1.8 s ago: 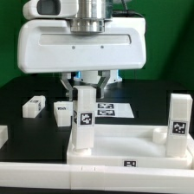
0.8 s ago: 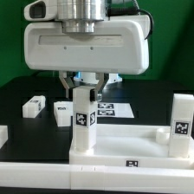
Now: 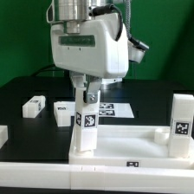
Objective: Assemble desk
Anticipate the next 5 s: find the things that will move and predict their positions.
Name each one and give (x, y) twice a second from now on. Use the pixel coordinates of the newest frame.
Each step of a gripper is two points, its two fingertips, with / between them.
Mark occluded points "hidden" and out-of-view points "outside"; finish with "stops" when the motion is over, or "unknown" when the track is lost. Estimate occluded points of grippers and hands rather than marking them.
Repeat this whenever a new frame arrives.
white desk leg: (87, 120) (85, 121) (85, 121) (85, 121) (86, 121) (86, 119) (85, 120) (84, 122) (84, 124) stops
gripper: (81, 98)/(89, 101) (73, 97)/(96, 102) (69, 98)/(106, 101) (67, 100)/(107, 99) (70, 101)/(102, 99) (77, 100)/(94, 99) (76, 98)/(93, 99) (76, 100)/(90, 103) (81, 100)/(89, 103) (73, 99)/(100, 105) (66, 101)/(105, 104)

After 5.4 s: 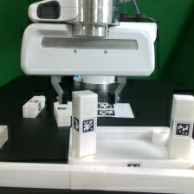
gripper: (67, 103)/(108, 103) (64, 101)/(103, 100) (74, 101)/(93, 100) (74, 100)/(93, 101) (76, 100)/(93, 102) (80, 100)/(91, 103) (83, 100)/(90, 103) (74, 99)/(101, 105) (68, 100)/(107, 103) (66, 102)/(107, 102) (72, 103)/(97, 102)

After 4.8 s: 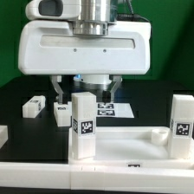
white desk leg: (182, 128) (182, 128) (182, 129) (182, 129) (182, 129) (182, 129) (182, 129) (182, 129) (182, 129) (184, 130) (185, 132)
gripper: (65, 103)/(105, 102) (76, 103)/(94, 102) (76, 102)/(94, 103) (80, 102)/(94, 105) (82, 102)/(92, 105) (73, 101)/(100, 107) (70, 103)/(110, 106) (67, 106)/(108, 106) (65, 106)/(103, 104) (76, 106)/(93, 105) (77, 106)/(95, 106)

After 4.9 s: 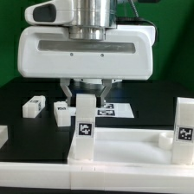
white desk leg: (85, 128) (84, 128) (85, 128) (85, 128) (85, 128) (85, 128) (85, 128) (87, 127) (85, 127) (83, 126) (80, 125)
white desk top: (134, 152) (134, 152) (134, 152) (134, 152) (134, 152) (134, 152) (134, 152) (133, 152) (133, 151) (132, 151) (130, 150)
white desk leg: (185, 132) (185, 132) (185, 132) (185, 132) (185, 132) (185, 132) (185, 131) (184, 131) (184, 131) (183, 131) (180, 132)
gripper: (76, 106)/(94, 106) (78, 105)/(94, 107) (83, 105)/(94, 108) (79, 103)/(100, 110) (72, 104)/(110, 109) (68, 107)/(109, 107) (68, 108)/(106, 106) (77, 107)/(95, 106) (76, 107)/(94, 107) (75, 106)/(93, 108) (72, 105)/(88, 108)

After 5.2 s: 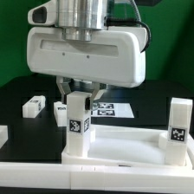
gripper: (71, 104)/(87, 108) (71, 95)/(102, 101) (98, 88)/(128, 94) (99, 89)/(128, 95) (107, 90)/(132, 97) (113, 92)/(129, 99) (121, 98)/(123, 106) (118, 109)/(117, 120) (114, 127)/(114, 140) (113, 131)/(112, 143) (113, 136)/(113, 137)

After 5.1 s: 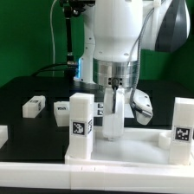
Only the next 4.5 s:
white desk leg: (81, 126) (82, 126) (89, 127) (96, 127) (110, 126) (132, 122) (154, 119) (158, 114) (157, 108) (149, 102)
white desk top: (131, 151) (130, 148) (125, 145) (119, 142) (117, 139) (120, 137) (123, 135) (123, 133) (117, 131) (105, 128)
white desk leg: (182, 132) (181, 129) (176, 122) (172, 116) (166, 109) (157, 102) (149, 95) (137, 93) (121, 91) (100, 89)
gripper: (113, 136)/(113, 137) (111, 135)/(111, 137) (95, 130)/(95, 132) (94, 131)/(95, 132) (78, 129)/(80, 130) (77, 129)/(80, 130) (85, 134)/(88, 134) (86, 136)/(89, 136) (92, 137)/(95, 137) (88, 137)/(90, 137)

